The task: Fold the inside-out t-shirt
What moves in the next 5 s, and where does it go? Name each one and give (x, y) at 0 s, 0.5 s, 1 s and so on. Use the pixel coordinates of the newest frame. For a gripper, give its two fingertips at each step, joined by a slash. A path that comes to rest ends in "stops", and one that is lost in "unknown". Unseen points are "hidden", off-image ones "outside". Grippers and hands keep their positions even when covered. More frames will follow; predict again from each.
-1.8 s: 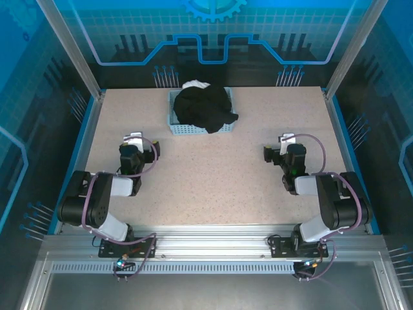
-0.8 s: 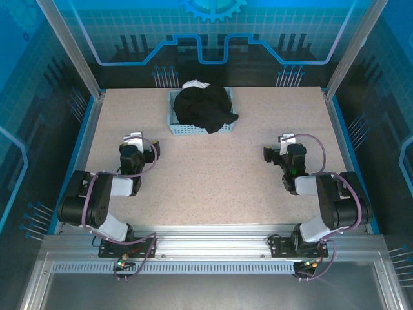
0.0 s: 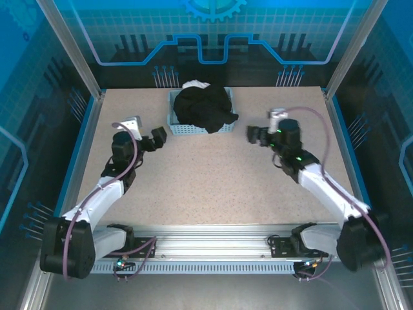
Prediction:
black t-shirt: (203, 108) (203, 108) (207, 98) (213, 102) (213, 137) (203, 165) stops
light blue plastic basket: (201, 111) (201, 111) (201, 111) (201, 111) (201, 111) (201, 111) (212, 111) (252, 115) (299, 118) (318, 113) (321, 108)
white garment: (202, 103) (202, 103) (202, 103) (203, 103) (203, 103) (203, 104) (213, 104) (253, 107) (304, 111) (322, 108) (325, 104)
robot's left gripper: (141, 131)/(161, 128) (159, 146)/(179, 144) (155, 148)/(176, 146) (151, 147)/(171, 144) (144, 149)/(165, 145) (145, 151)/(165, 147) (144, 153)/(164, 148) (142, 156)/(163, 151) stops
robot's right gripper: (252, 126)/(275, 124) (204, 117)/(221, 111) (207, 105)/(208, 105) (226, 63)/(227, 62) (214, 117)/(217, 115) (224, 110)/(240, 108) (232, 113)/(236, 114) (289, 129)/(290, 130) (311, 144)/(312, 147) (322, 131)/(322, 134) (327, 129)/(327, 132)

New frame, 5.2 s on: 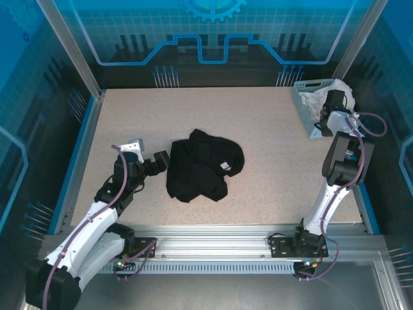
robot's left gripper: (144, 157)/(164, 153) (152, 163)/(171, 159) (166, 181)/(177, 178) (173, 179)/(173, 179) (162, 152)/(171, 151) (160, 187)/(176, 183) (164, 178)/(179, 175) (178, 181)/(187, 182) (186, 174)/(186, 174) (173, 171)/(173, 171) (168, 172)/(168, 172)
robot's right gripper: (330, 123)/(330, 132) (315, 109)/(323, 126) (217, 155)/(232, 151) (205, 167)/(205, 166) (200, 128)/(207, 123) (208, 178)/(208, 178) (198, 154)/(199, 154) (191, 153)/(191, 153) (193, 153)/(193, 152) (205, 162)/(213, 158) (199, 179)/(208, 174)

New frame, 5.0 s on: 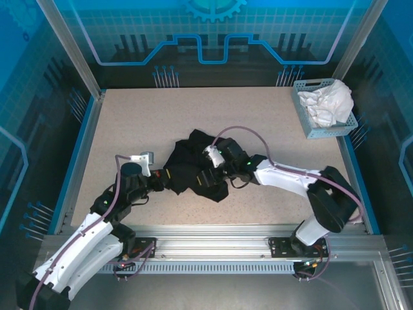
black t-shirt: (204, 164) (194, 153) (206, 132) (204, 130) (191, 140) (194, 150) (195, 152) (197, 151) (203, 150) (206, 151) (206, 152)
robot's left gripper: (168, 172)/(168, 172) (155, 146)/(155, 146) (126, 110)/(126, 110) (128, 98)/(129, 98) (172, 99)/(172, 99) (183, 113)/(183, 113) (183, 116)/(183, 116) (178, 115)/(184, 114) (188, 168)/(200, 170) (194, 164)/(208, 169) (198, 130)/(209, 136)
robot's right gripper: (200, 178)/(208, 173) (221, 131)/(221, 131) (278, 89)/(278, 89) (292, 85)/(292, 85) (244, 135)/(256, 132) (204, 147)/(212, 140) (200, 135)/(202, 132) (213, 114)/(213, 114) (218, 101)/(218, 101) (215, 99)/(216, 99) (217, 108)/(218, 108)

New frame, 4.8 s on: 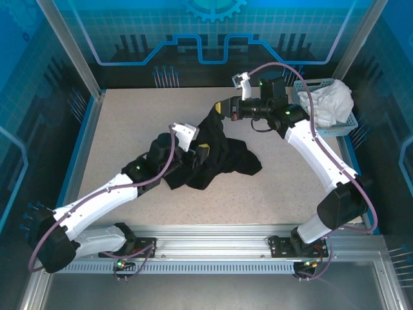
black t-shirt: (206, 152) (206, 152) (203, 152) (198, 152) (196, 152) (203, 148) (208, 149) (210, 152) (211, 155) stops
robot's left gripper: (191, 138)/(206, 146) (211, 130)/(215, 133) (200, 125)/(201, 125) (183, 120)/(183, 120) (181, 121)/(181, 121) (168, 118)/(168, 118) (168, 125)/(168, 125) (173, 132)/(173, 132) (180, 145)/(181, 145) (182, 146)/(184, 145) (192, 142)/(202, 141)
robot's right gripper: (217, 107)/(217, 107) (217, 109)/(217, 109) (222, 105)/(228, 104) (212, 171)/(222, 166) (207, 166)/(207, 165) (243, 126)/(243, 126) (256, 125)/(256, 124) (259, 121)/(260, 121) (259, 129)/(259, 129) (259, 132)/(260, 132) (256, 136)/(257, 136)

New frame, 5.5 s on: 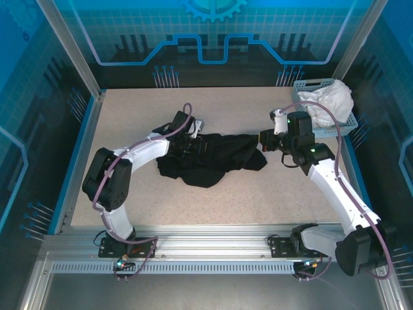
black t-shirt: (211, 158) (211, 137) (212, 117) (214, 131) (189, 139) (170, 128) (170, 135) (168, 146) (197, 152) (228, 158) (233, 162)
robot's left gripper: (201, 148)/(204, 148) (185, 136)/(185, 136) (155, 106)/(155, 106) (102, 77)/(102, 77) (148, 49)/(149, 49) (146, 42)/(146, 42) (153, 110)/(153, 110) (151, 184)/(152, 184) (155, 183)/(155, 183) (175, 179)/(175, 179) (180, 180)/(180, 180)
robot's right gripper: (261, 135)/(261, 135) (266, 133)/(267, 133) (276, 100)/(276, 100) (334, 84)/(334, 84) (290, 46)/(290, 46) (249, 81)/(258, 79) (199, 146)/(210, 144) (189, 138)/(201, 135) (182, 145)/(183, 145) (235, 160)/(243, 159) (225, 134)/(238, 128)

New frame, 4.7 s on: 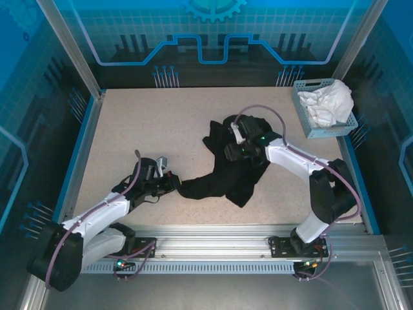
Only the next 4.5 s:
black t-shirt: (232, 161) (234, 162) (234, 162) (235, 160) (236, 158) (234, 159) (227, 163) stops
robot's left gripper: (180, 182)/(180, 181) (179, 178)/(179, 178) (178, 178)/(179, 178) (178, 178)/(178, 178) (177, 178)/(178, 178) (162, 144)/(162, 144) (161, 152)/(161, 152) (169, 176)/(170, 176) stops
robot's right gripper: (230, 153)/(242, 149) (223, 137)/(235, 130) (220, 134)/(230, 128) (225, 132)/(227, 131) (229, 126)/(229, 126) (251, 101)/(252, 100) (252, 148)/(252, 148) (255, 161)/(263, 161) (255, 162)/(259, 162) (262, 162)/(262, 162)

